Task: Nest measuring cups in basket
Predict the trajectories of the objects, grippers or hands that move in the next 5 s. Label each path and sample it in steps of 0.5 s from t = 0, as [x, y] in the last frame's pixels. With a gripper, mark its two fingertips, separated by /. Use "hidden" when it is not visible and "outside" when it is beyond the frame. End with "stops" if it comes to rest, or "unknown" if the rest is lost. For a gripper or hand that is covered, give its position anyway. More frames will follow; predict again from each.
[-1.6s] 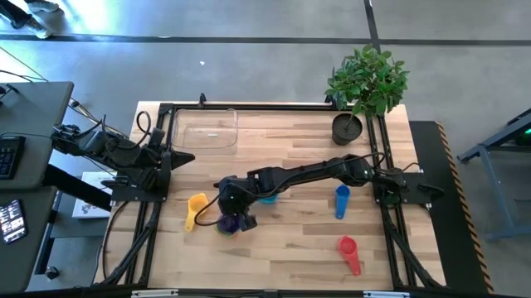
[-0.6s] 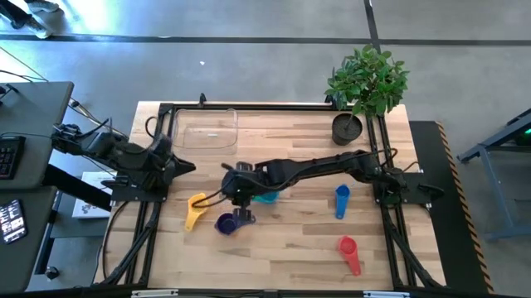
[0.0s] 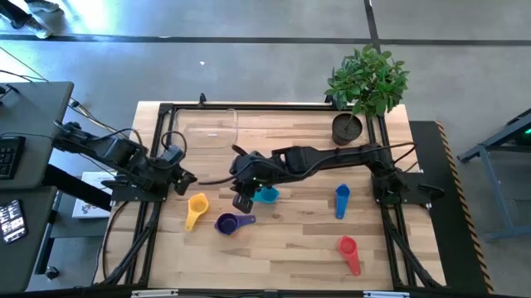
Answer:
yellow measuring cup: [196, 209] [196, 209] [196, 209] [196, 209] [196, 209] [196, 209] [199, 210] [202, 208] [203, 205] [199, 199] [195, 194]
robot's left gripper: [194, 176]/[197, 179] [191, 186]/[194, 190] [187, 190]/[191, 193] [189, 193]/[193, 196] [190, 195]/[193, 198] [191, 196]/[194, 199] [196, 199]/[196, 199] [201, 199]/[201, 199] [204, 195]/[204, 195] [200, 187]/[200, 187] [196, 181]/[196, 181]
robot's right gripper: [231, 189]/[233, 185] [232, 187]/[233, 183] [232, 187]/[234, 183] [232, 187]/[234, 183] [232, 187]/[234, 183] [233, 187]/[234, 183] [240, 189]/[242, 184] [249, 194]/[252, 190] [247, 200]/[250, 196] [246, 202]/[248, 198] [246, 208]/[248, 204]

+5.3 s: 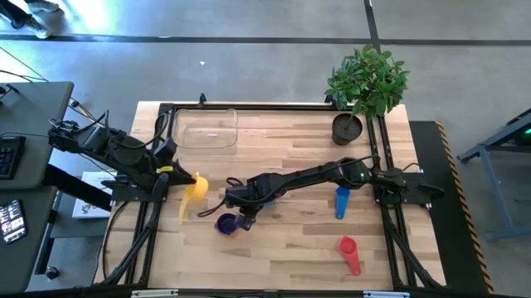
yellow measuring cup: [194, 194] [194, 194] [194, 194] [194, 194] [198, 194] [203, 195] [212, 192] [218, 201] [221, 216] [224, 225] [224, 225]
robot's left gripper: [196, 181]/[196, 181] [196, 181]/[196, 181] [196, 181]/[196, 181] [196, 181]/[196, 181] [195, 182]/[195, 183] [202, 183]/[202, 184] [206, 183]/[207, 183] [210, 193]/[210, 193] [210, 208]/[210, 208] [211, 219]/[212, 219] [212, 218]/[212, 218]
robot's right gripper: [246, 211]/[248, 208] [249, 220]/[251, 216] [245, 230]/[247, 226] [237, 239]/[240, 235] [243, 234]/[246, 231] [257, 198]/[260, 195] [268, 155]/[270, 151] [284, 131]/[287, 127] [286, 125]/[289, 121] stops

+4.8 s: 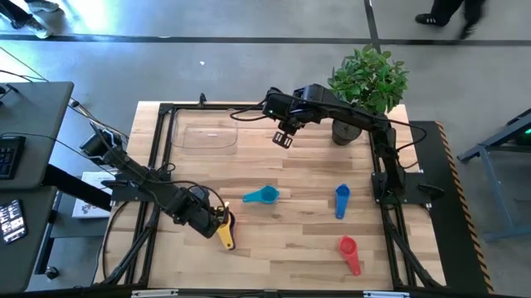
robot's left gripper: [211, 219]/[211, 219] [213, 218]/[213, 218] [212, 218]/[214, 218] [212, 218]/[216, 218] [210, 213]/[213, 214] [204, 197]/[207, 199] [201, 192]/[203, 195] stops
robot's right gripper: [285, 125]/[287, 121] [285, 125]/[287, 121] [285, 125]/[287, 121] [285, 125]/[287, 121] [283, 139]/[285, 135] [281, 161]/[284, 157] [284, 187]/[288, 184] [280, 193]/[284, 191] [275, 195]/[283, 191] [272, 185]/[279, 180] [278, 194]/[285, 189]

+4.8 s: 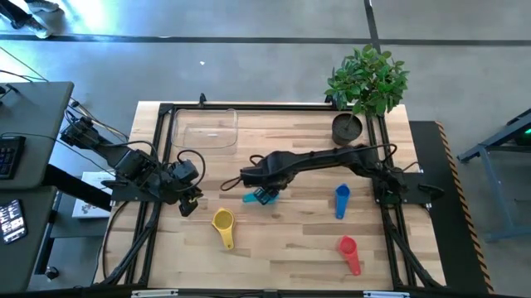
teal measuring cup: [263, 195] hidden hidden [261, 195] [261, 195] [261, 192] [261, 190] [261, 191] [260, 194] [253, 197] [238, 196]
robot's left gripper: [201, 192]/[202, 195] [201, 192]/[203, 194] [201, 192]/[203, 194] [201, 192]/[203, 195] [201, 192]/[203, 195] [201, 192]/[202, 195] [201, 192]/[203, 195] [202, 191]/[203, 194] [202, 191]/[203, 194] [199, 193]/[200, 196] [192, 186]/[193, 188]
robot's right gripper: [274, 189]/[281, 183] [274, 200]/[281, 196] [272, 197]/[280, 196] [272, 200]/[281, 201] [270, 201]/[278, 201] [269, 196]/[277, 196] [269, 199]/[277, 200] [273, 198]/[276, 198] [276, 198]/[277, 198] [267, 196]/[268, 196] [253, 182]/[254, 182]

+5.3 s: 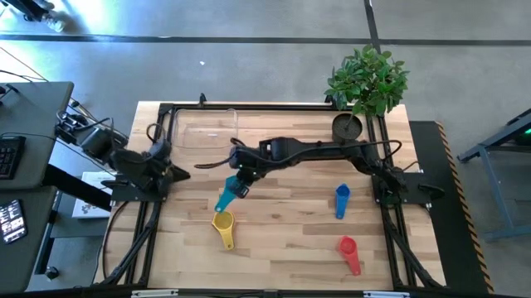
teal measuring cup: [229, 191] [216, 193] [217, 199] [214, 210] [218, 223] [221, 228] stops
robot's left gripper: [189, 175]/[190, 176] [183, 156]/[184, 157] stops
robot's right gripper: [240, 179]/[240, 178] [224, 184]/[224, 184] [224, 187]/[224, 187] [219, 197]/[219, 197] [223, 211]/[223, 211] stops

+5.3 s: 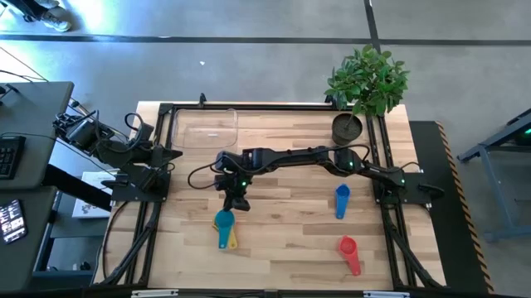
robot's left gripper: [182, 153]/[183, 154] [182, 153]/[183, 154] [181, 161]/[182, 162] [175, 184]/[175, 186] [180, 194]/[181, 197] [186, 208]/[187, 211] [189, 222]/[191, 225] [193, 228]/[194, 232] [196, 231]/[197, 234] [199, 233]/[200, 236] [203, 235]/[204, 238]
robot's right gripper: [225, 212]/[225, 210] [226, 213]/[224, 209] [224, 213]/[224, 209] [220, 216]/[223, 213] [236, 230]/[242, 227] [251, 231]/[257, 228] [268, 233]/[273, 229] [277, 213]/[282, 208] [292, 206]/[296, 202] [267, 225]/[271, 221] [253, 225]/[257, 222]

